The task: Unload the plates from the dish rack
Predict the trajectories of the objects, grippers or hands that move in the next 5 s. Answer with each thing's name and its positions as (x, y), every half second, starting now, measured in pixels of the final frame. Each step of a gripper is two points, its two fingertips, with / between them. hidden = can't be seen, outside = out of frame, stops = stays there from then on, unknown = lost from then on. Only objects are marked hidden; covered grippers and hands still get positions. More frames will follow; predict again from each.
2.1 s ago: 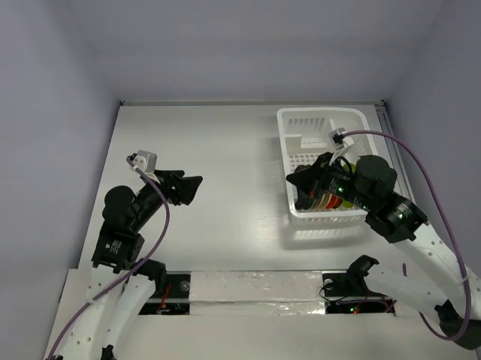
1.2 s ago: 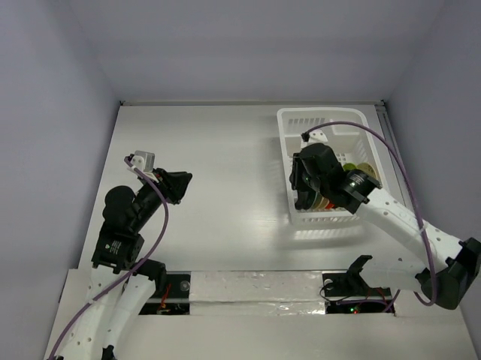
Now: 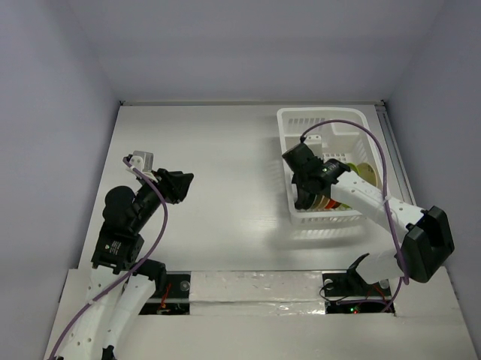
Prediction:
black plate: (303, 187) (302, 180) (295, 167) (238, 180) (193, 191) (197, 193) stops
blue patterned plate: (310, 187) (308, 187) (307, 187) (307, 187) (307, 187) (307, 187) (307, 187) (308, 186) (308, 182) (309, 178) (308, 165)
left gripper: (194, 175)/(192, 178) (194, 175)/(192, 178) (193, 175)/(191, 178) (184, 172)/(183, 176) (178, 170)/(176, 174) stops
right gripper: (296, 185)/(302, 186) (298, 179)/(303, 180) (296, 167)/(301, 168) (244, 176)/(247, 179) (203, 184)/(206, 189) (213, 188)/(216, 194) (272, 187)/(280, 189) (301, 194)/(309, 196) (304, 187)/(310, 188) (306, 180)/(311, 181) (306, 171)/(310, 172)

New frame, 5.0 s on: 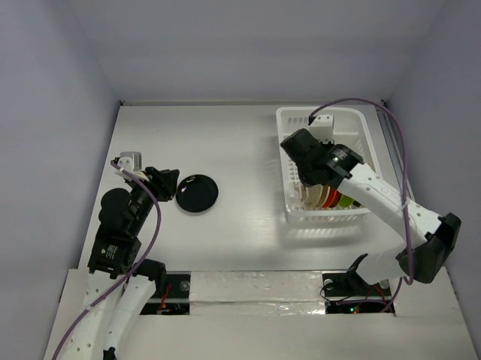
blue patterned plate: (308, 165) (249, 147) (190, 184) (192, 190) (197, 193) stops
right gripper: (306, 171)/(310, 172) (267, 148)/(270, 154) (205, 178)/(210, 182) (206, 185)/(211, 189) (207, 191)/(219, 193) (246, 181)/(253, 185) (310, 182)/(317, 186) (312, 183)/(320, 186) (314, 181)/(322, 184) (314, 181)/(321, 183) (312, 181)/(318, 182)

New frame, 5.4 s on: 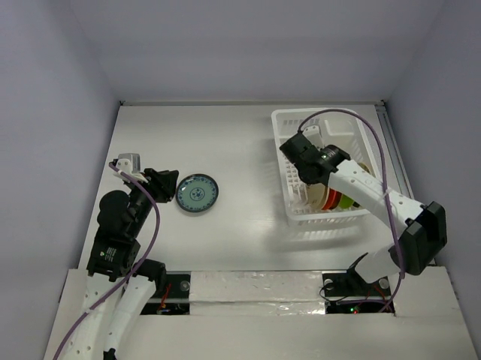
black plate: (197, 193) (197, 193) (197, 193) (197, 193) (197, 193) (197, 193) (197, 193) (197, 193) (197, 193) (197, 193) (184, 197)
cream plate with small floral motifs: (316, 182) (281, 172) (227, 184) (197, 191) (196, 193) (196, 193) (196, 193) (196, 193) (196, 193) (196, 193) (183, 196)
cream plate with dark patch: (319, 187) (317, 187) (317, 187) (317, 187) (317, 187) (317, 187) (317, 187) (317, 187) (319, 181) (320, 174) (289, 168)
orange plate: (327, 187) (325, 187) (325, 187) (325, 187) (325, 187) (325, 187) (325, 187) (325, 187) (325, 186) (325, 185) (296, 183)
yellow plate with brown rim: (333, 187) (331, 187) (331, 187) (331, 187) (331, 187) (331, 187) (331, 187) (331, 187) (332, 186) (332, 185) (302, 182)
green plate: (346, 186) (344, 186) (344, 186) (344, 186) (344, 186) (344, 186) (344, 186) (344, 186) (345, 186) (345, 185) (314, 180)
white dish rack: (328, 164) (326, 164) (326, 164) (326, 164) (326, 164) (326, 164) (326, 164) (326, 164) (328, 163) (329, 162) (293, 161)
right gripper: (310, 181)/(316, 182) (286, 170)/(291, 172) (239, 178)/(243, 182) (208, 184)/(218, 187) (213, 185)/(225, 186) (285, 189)/(294, 191) (311, 187)/(319, 189) (314, 185)/(323, 186) (315, 178)/(321, 179) (315, 172)/(320, 173) (289, 168)/(293, 170)

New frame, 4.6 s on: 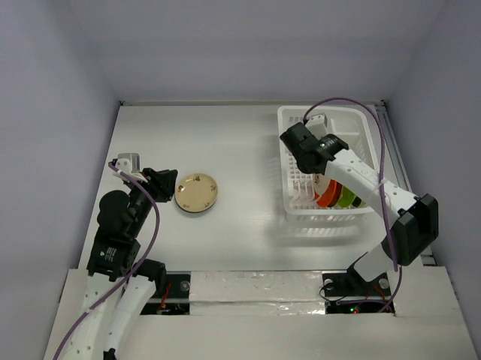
black plate: (197, 193) (182, 198) (165, 203) stops
cream plate with small floral motifs: (196, 193) (181, 197) (163, 202) (161, 203) (161, 203) (161, 203) hidden hidden hidden hidden hidden
cream plate with dark patch: (320, 173) (283, 168) (244, 167) (271, 164) (299, 152) (202, 162) (173, 190) (162, 202) stops
orange plate: (325, 185) (291, 183) (251, 180) (284, 169) (298, 161) (298, 161) (298, 161) (298, 161) (298, 161) (307, 168) (325, 182)
yellow plate with brown rim: (332, 185) (297, 182) (256, 178) hidden (302, 157) (302, 157) (302, 157) (302, 157) (302, 157) (311, 164) (332, 181)
green plate: (345, 185) (308, 179) (266, 172) (296, 158) (309, 149) (309, 149) (309, 149) (309, 149) (309, 149) (320, 159) (344, 179)
beige plate with dark patch: (359, 185) hidden hidden (304, 151) (316, 141) (316, 141) (316, 141) (316, 141) (316, 141) (328, 151) (356, 174)
white dish rack: (329, 162) (286, 161) (236, 161) (264, 152) (279, 148) (279, 148) (279, 148) (279, 148) (279, 148) (293, 150) (322, 156)
right gripper: (315, 171)/(319, 172) (284, 168)/(289, 170) (252, 169)/(256, 171) (279, 168)/(283, 170) (309, 163)/(313, 167) (215, 152)/(218, 158) (187, 183)/(196, 182) (190, 192)/(203, 192) (237, 177)/(251, 174) (259, 182)/(272, 178) (269, 172)/(283, 171)

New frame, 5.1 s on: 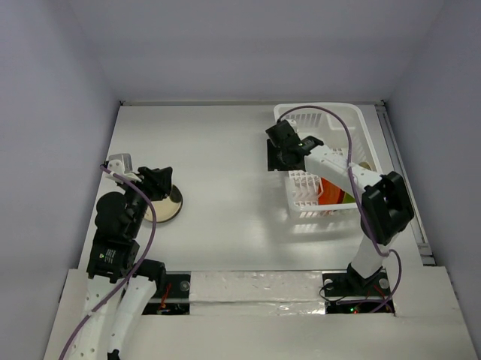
black plate: (162, 204) (162, 204) (162, 204) (161, 204) (163, 205) (179, 202) (194, 199) (203, 197) (211, 196) stops
cream plate with small floral motifs: hidden hidden hidden hidden (163, 205) (179, 200) hidden hidden hidden hidden hidden
cream plate with dark patch: (162, 202) (162, 202) (162, 202) (161, 202) (163, 203) (180, 198) (194, 194) (204, 193) (211, 193) stops
right gripper: (271, 170)/(286, 169) (245, 162)/(256, 166) (200, 181)/(211, 185) (178, 202)/(191, 205) (176, 202)/(184, 207) (196, 198)/(201, 203) (224, 187)/(228, 193) (254, 173)/(257, 182) (287, 164)/(290, 173) (325, 174)/(333, 177) (322, 179)/(331, 180)

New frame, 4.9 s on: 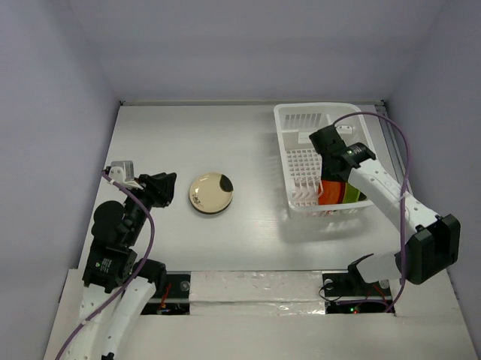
orange plate: (329, 185) (329, 185) (332, 183) (321, 165) (286, 166) (246, 179) (205, 191) stops
right gripper: (322, 179)/(331, 181) (325, 178)/(331, 179) (325, 175)/(331, 176) (322, 163)/(328, 165) (297, 165)/(301, 165) (263, 178)/(268, 173) (229, 190)/(234, 181) (304, 171)/(312, 176) (325, 181)/(334, 184) (329, 182)/(337, 184) (334, 175)/(339, 175)

